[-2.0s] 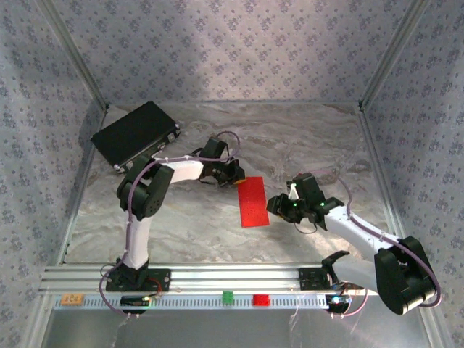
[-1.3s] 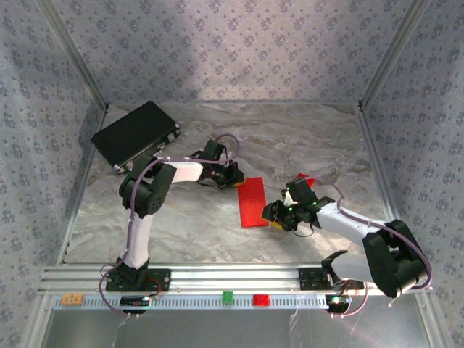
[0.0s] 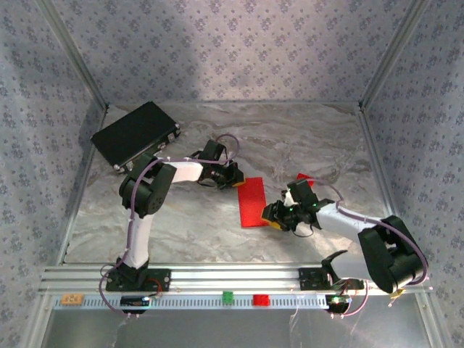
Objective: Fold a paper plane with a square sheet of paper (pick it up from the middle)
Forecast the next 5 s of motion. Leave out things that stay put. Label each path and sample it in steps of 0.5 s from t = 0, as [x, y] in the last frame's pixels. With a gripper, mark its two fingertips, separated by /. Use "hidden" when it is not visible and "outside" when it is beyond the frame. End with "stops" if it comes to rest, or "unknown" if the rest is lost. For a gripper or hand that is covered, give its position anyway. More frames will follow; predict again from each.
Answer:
robot's left gripper: [244, 183]/[244, 183] [244, 183]/[244, 183] [245, 183]/[245, 183] [245, 183]/[245, 183] [245, 183]/[245, 183] [245, 183]/[245, 183] [245, 183]/[245, 183] [245, 183]/[245, 183] [245, 183]/[245, 183] [244, 183]/[245, 183] [238, 174]/[248, 169]
robot's right gripper: [262, 217]/[270, 223] [259, 213]/[266, 218] [257, 204]/[262, 209] [258, 207]/[264, 213] [258, 209]/[264, 214] [257, 210]/[263, 216] [259, 213]/[262, 216] [259, 215]/[261, 216] [258, 208]/[261, 211] [257, 204]/[260, 206] [258, 200]/[259, 200]

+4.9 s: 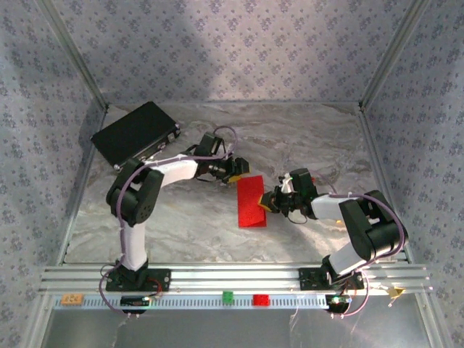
robot's left gripper: [240, 178]/[250, 172] [231, 183]/[242, 183] [247, 202]/[258, 211] [252, 206]/[263, 221] [252, 206]/[259, 216] [256, 210]/[256, 210] [260, 207]/[260, 207] [260, 209]/[260, 209] [257, 206]/[259, 207] stops
robot's right gripper: [259, 203]/[259, 203] [255, 192]/[256, 193] [255, 190]/[256, 191] [255, 190]/[256, 191] [255, 190]/[256, 191] [258, 189]/[260, 191] [276, 182]/[278, 185] [268, 200]/[270, 201] [263, 205]/[264, 206] stops

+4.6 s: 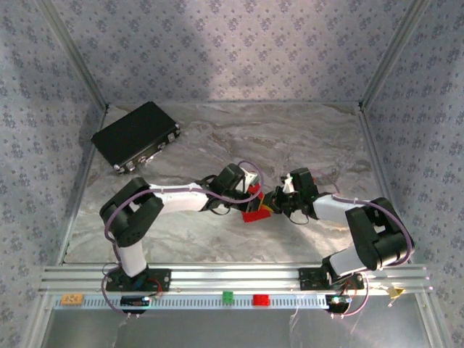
robot's left gripper: [256, 204]/[259, 205] [256, 205]/[259, 206] [255, 204]/[256, 204] [253, 205]/[253, 205] [250, 207]/[250, 207] [248, 206]/[248, 206] [243, 203]/[243, 203] stops

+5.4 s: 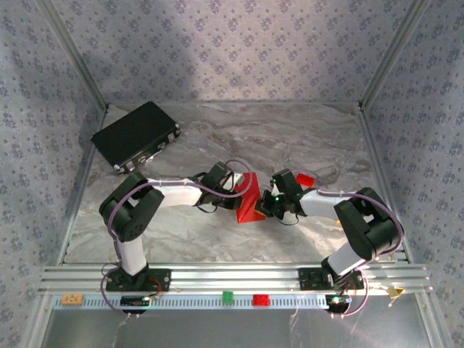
robot's right gripper: [256, 209]/[256, 209] [256, 209]/[256, 209] [256, 209]/[256, 209] [256, 209]/[256, 209] [256, 209]/[256, 209] [256, 209]/[256, 209] [256, 209]/[256, 209] [253, 200]/[254, 201] [245, 196]/[246, 196] [248, 202]/[248, 202] [250, 197]/[250, 198]

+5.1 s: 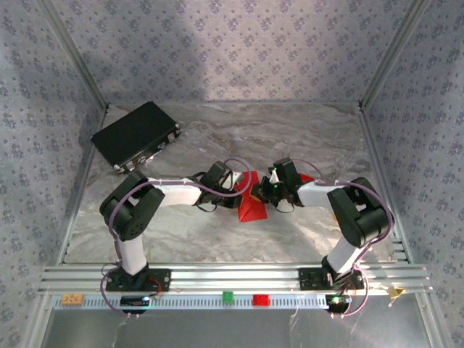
robot's left gripper: [240, 203]/[240, 203] [240, 202]/[240, 202] [240, 202]/[240, 202] [240, 202]/[240, 202] [240, 202]/[240, 202] [240, 202]/[240, 202] [237, 196]/[242, 197] [253, 206]/[253, 206] [251, 211]/[251, 211] [250, 213]/[250, 213] [245, 217]/[245, 217]

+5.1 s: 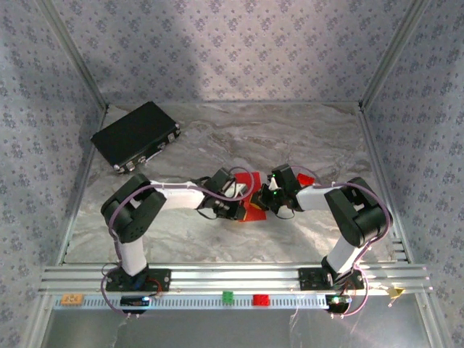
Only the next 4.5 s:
robot's right gripper: [251, 202]/[251, 202] [251, 202]/[251, 202] [251, 202]/[251, 202] [251, 195]/[251, 196] [254, 197]/[254, 198] [263, 188]/[264, 189] [255, 197]/[256, 198] [263, 190]/[264, 191] [246, 204]/[247, 204] [248, 206]/[248, 206]

